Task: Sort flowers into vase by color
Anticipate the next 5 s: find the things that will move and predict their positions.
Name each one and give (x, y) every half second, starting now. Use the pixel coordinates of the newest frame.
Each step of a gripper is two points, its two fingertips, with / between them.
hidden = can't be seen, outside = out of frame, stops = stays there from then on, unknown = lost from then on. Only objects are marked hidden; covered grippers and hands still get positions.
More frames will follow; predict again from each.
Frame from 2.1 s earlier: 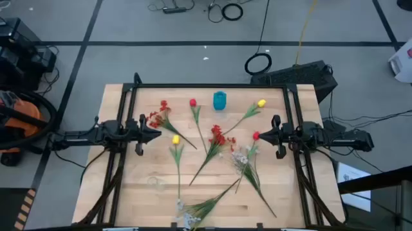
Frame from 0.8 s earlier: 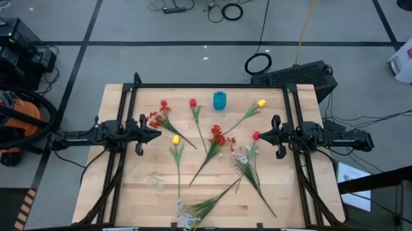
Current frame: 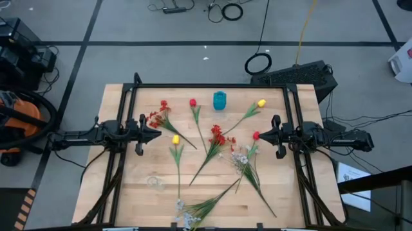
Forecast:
red tulip: (248, 159) (248, 159) (248, 159) (248, 159) (248, 159) (248, 159) (248, 159) (248, 159) (248, 159) (249, 157) (247, 143)
robot's right gripper: (258, 136)/(258, 136) (258, 136)/(258, 136) (258, 136)/(258, 136) (258, 133)/(258, 133) (256, 125)/(256, 125) (260, 129)/(260, 129) (260, 139)/(261, 139) (252, 142)/(256, 142) (252, 144)/(256, 144) (251, 142)/(252, 142) (241, 124)/(241, 124)

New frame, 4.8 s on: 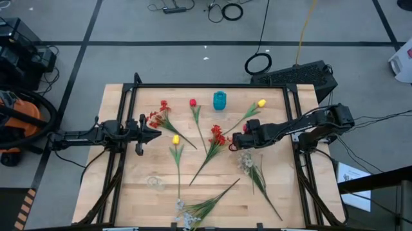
red tulip: (249, 154) (243, 127) (231, 107) (224, 90) (227, 76) (229, 71) (225, 75) (220, 79) (221, 83) stops
robot's right gripper: (247, 135)/(247, 135) (239, 110)/(240, 110) (224, 94)/(224, 94) (215, 80)/(215, 80) (228, 65)/(228, 65) (233, 59)/(233, 59) (230, 62)/(230, 62) (219, 72)/(219, 72) (217, 77)/(218, 75) (226, 79)/(228, 75) (239, 95)/(241, 94)

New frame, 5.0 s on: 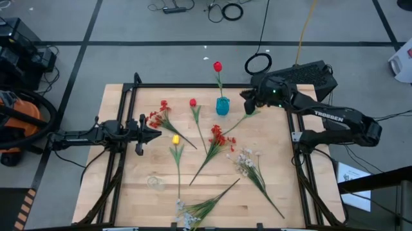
robot's left gripper: (161, 133)/(161, 134) (161, 133)/(161, 134) (161, 133)/(161, 134) (161, 133)/(161, 134) (161, 133)/(161, 134) (161, 133)/(161, 134) (161, 133)/(161, 134) (160, 126)/(160, 127) (166, 127)/(166, 127) (178, 137)/(178, 137) (175, 147)/(176, 148)
robot's right gripper: (239, 95)/(241, 94) (243, 109)/(243, 109) (244, 109)/(244, 109) (252, 122)/(253, 122) (253, 130)/(253, 129) (253, 129)/(253, 129) (254, 135)/(254, 135) (251, 136)/(251, 136) stops

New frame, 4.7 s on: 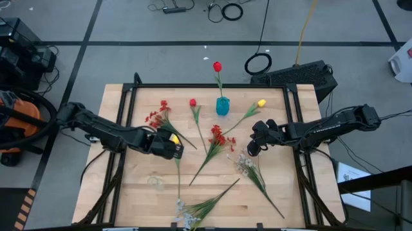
yellow tulip: (177, 160) (177, 160) (177, 160) (177, 160) (177, 160) (176, 160) (176, 149) (173, 144) (164, 150) (155, 155) (150, 162)
robot's left gripper: (176, 145)/(176, 145) (175, 147)/(176, 148) (175, 146)/(176, 146) (172, 142)/(177, 145) (172, 146)/(177, 148) (176, 148)/(177, 148) (185, 133)/(185, 133) (171, 124)/(171, 125) (154, 128)/(154, 128) (148, 142)/(148, 143) (150, 152)/(150, 152)

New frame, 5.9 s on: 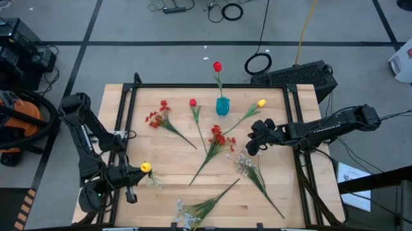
yellow tulip: (150, 175) (155, 176) (160, 177) stops
robot's left gripper: (150, 169)/(150, 169) (150, 167)/(151, 172) (147, 160)/(148, 166) (152, 147)/(154, 151) (151, 131)/(154, 134) (146, 122)/(150, 124) (151, 127)/(155, 129) stops
robot's right gripper: (248, 135)/(248, 135) (248, 135)/(248, 135) (248, 135)/(248, 135) (248, 135)/(248, 135) (243, 134)/(243, 133) (242, 123)/(242, 123) (237, 124)/(237, 124) (226, 134)/(226, 134) (218, 140)/(218, 140) (213, 151)/(215, 151) (207, 154)/(214, 155)

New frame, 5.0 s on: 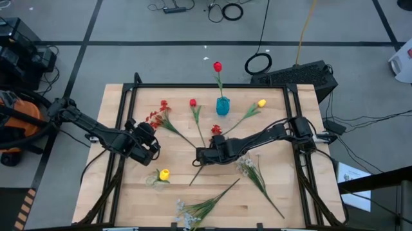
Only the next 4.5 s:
red flower bunch: (214, 149) (213, 149) (211, 142) (210, 131) (214, 121) (221, 116) (234, 107) (245, 99) (242, 93) (239, 88)
robot's left gripper: (152, 127)/(155, 130) (151, 127)/(154, 130) (150, 129)/(153, 132) (155, 131)/(157, 135) (161, 133)/(163, 138) (167, 144)/(167, 149) stops
robot's right gripper: (207, 154)/(214, 155) (211, 155)/(216, 156) (213, 148)/(213, 148) (212, 136)/(212, 136) (217, 127)/(217, 127) (219, 127)/(220, 127) (232, 116)/(232, 116) (244, 105)/(244, 105) (237, 96)/(237, 96) (229, 84)/(229, 84)

